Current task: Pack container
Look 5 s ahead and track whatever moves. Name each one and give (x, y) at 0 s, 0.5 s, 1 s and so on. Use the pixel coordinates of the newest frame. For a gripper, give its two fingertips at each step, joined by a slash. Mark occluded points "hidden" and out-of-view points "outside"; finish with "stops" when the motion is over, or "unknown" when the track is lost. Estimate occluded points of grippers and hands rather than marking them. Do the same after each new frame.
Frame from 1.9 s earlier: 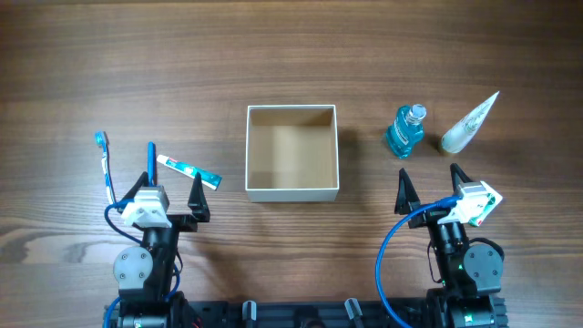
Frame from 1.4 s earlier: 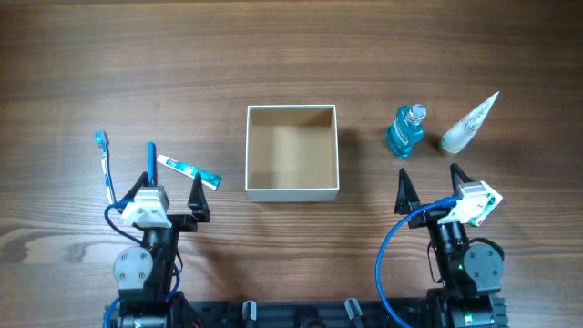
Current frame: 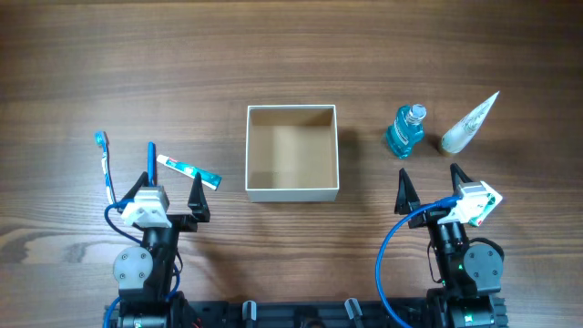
blue mouthwash bottle: (405, 130) (405, 130) (405, 130) (405, 130) (405, 130) (405, 130) (381, 121) (350, 110) (320, 105) (291, 125) (271, 136)
robot's left gripper: (148, 173)/(197, 174) (148, 173)/(197, 174) (148, 173)/(197, 174) (146, 177)/(193, 172) (143, 159)/(190, 146) (144, 156)/(190, 142) (144, 156)/(190, 142) (144, 156)/(190, 142) (144, 156)/(190, 142) (137, 157)/(185, 144) (125, 164)/(175, 151)
robot's right gripper: (404, 170)/(450, 165) (404, 170)/(450, 165) (403, 170)/(449, 165) (403, 152)/(448, 153) (403, 114)/(453, 111) (391, 125)/(425, 120) (400, 123)/(416, 121) (393, 126)/(409, 125) (307, 105)/(326, 103) (281, 121)/(298, 119) (270, 125)/(288, 123)

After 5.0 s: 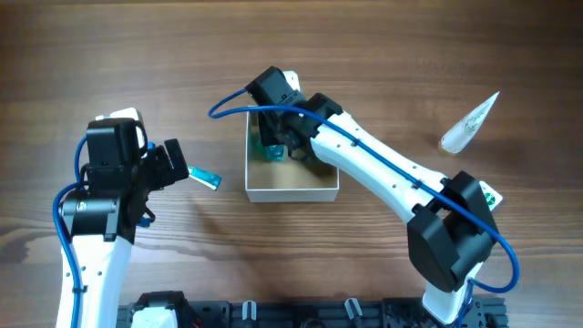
white lotion tube: (467, 126) (467, 126) (467, 126) (467, 126) (456, 115) (401, 103) (332, 96) (316, 109) (310, 114) stops
robot's right gripper: (270, 125)/(288, 123) (254, 123)/(298, 112) (458, 75)/(505, 106) (459, 109)/(495, 135) (472, 119)/(475, 121) (369, 110)/(373, 110) (335, 94)/(340, 93) (318, 102)/(322, 101) (308, 107)/(325, 106) (318, 83)/(347, 82) (470, 87)/(493, 111)

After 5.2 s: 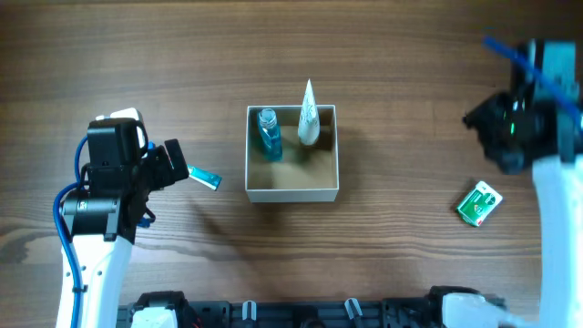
green soap pack: (479, 203) (479, 203) (479, 203) (479, 203) (480, 206) (451, 192) (402, 165) (344, 161) (306, 162) stops
robot's left gripper: (125, 164)/(175, 152) (125, 164)/(175, 151) (125, 164)/(175, 151) (125, 164)/(175, 151) (125, 164)/(175, 151) (125, 164)/(175, 151) (125, 164)/(175, 151) (125, 164)/(175, 151) (125, 164)/(175, 151) (132, 162)/(180, 147) (166, 176)/(196, 144)
robot's right gripper: (474, 122)/(498, 150) (494, 171)/(514, 217) (477, 188)/(505, 225) (470, 189)/(497, 224) (473, 195)/(491, 220) (473, 200)/(486, 217) (456, 126)/(476, 137) (328, 164)/(342, 143) (310, 164)/(323, 137) (383, 112)/(436, 111) (399, 125)/(445, 136)

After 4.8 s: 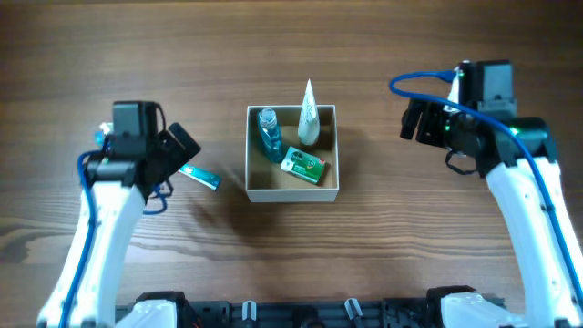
small teal toothpaste tube: (190, 172) (190, 172) (190, 172) (190, 172) (188, 172) (187, 172) hidden hidden hidden hidden (278, 188)
robot's left gripper: (153, 173)/(188, 142) (175, 185)/(203, 154) (177, 194)/(201, 161) (180, 183)/(193, 165) (184, 178)/(189, 171) (183, 166)/(184, 165) (239, 122)/(239, 122) (296, 151)/(299, 155) (255, 124)/(291, 156) (97, 164)/(145, 141) (139, 173)/(179, 159)
robot's right gripper: (405, 120)/(452, 131) (398, 126)/(445, 137) (399, 131)/(445, 140) (397, 132)/(443, 141) (397, 132)/(443, 141) (408, 128)/(453, 143) (417, 120)/(458, 140) (438, 113)/(475, 141) (437, 115)/(474, 142) (436, 120)/(475, 144) (436, 121)/(475, 146)

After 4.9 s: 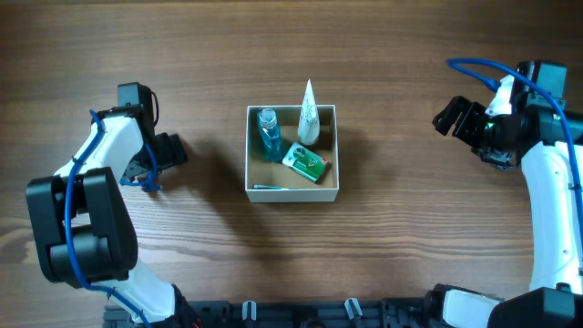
blue razor: (151, 168) (160, 166) (166, 165) hidden hidden (278, 179) stops
blue and white toothbrush: hidden hidden hidden hidden hidden (106, 169) (106, 169) (106, 169) (108, 167) (115, 159) (180, 149)
robot's left gripper: (137, 177)/(178, 162) (151, 167)/(187, 158) (167, 165)/(171, 164) (173, 143)/(174, 143) (287, 152)/(290, 157) (281, 147)/(287, 158) (76, 139)/(120, 126) (98, 174)/(127, 157) (105, 173)/(125, 161) (116, 168)/(116, 168) (170, 113)/(170, 113)

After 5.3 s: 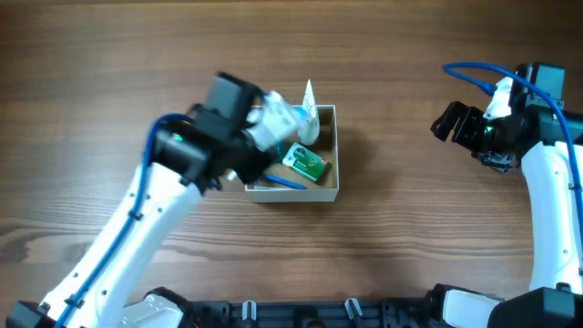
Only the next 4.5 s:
blue and white toothbrush: (266, 146) (293, 160) (291, 170) stops
robot's left gripper: (265, 145)/(265, 146) (288, 157)/(288, 157) (281, 140)/(295, 182) (165, 89)/(220, 100) (155, 99)/(208, 103) (138, 185)/(193, 182) (143, 192)/(195, 186) stops
robot's right gripper: (434, 128)/(474, 150) (434, 127)/(475, 150) (434, 127)/(475, 150) (403, 95)/(451, 99) (403, 92)/(452, 93) (412, 178)/(462, 181) (415, 177)/(460, 188) (405, 178)/(452, 176) (386, 178)/(434, 162) (384, 180)/(432, 162)

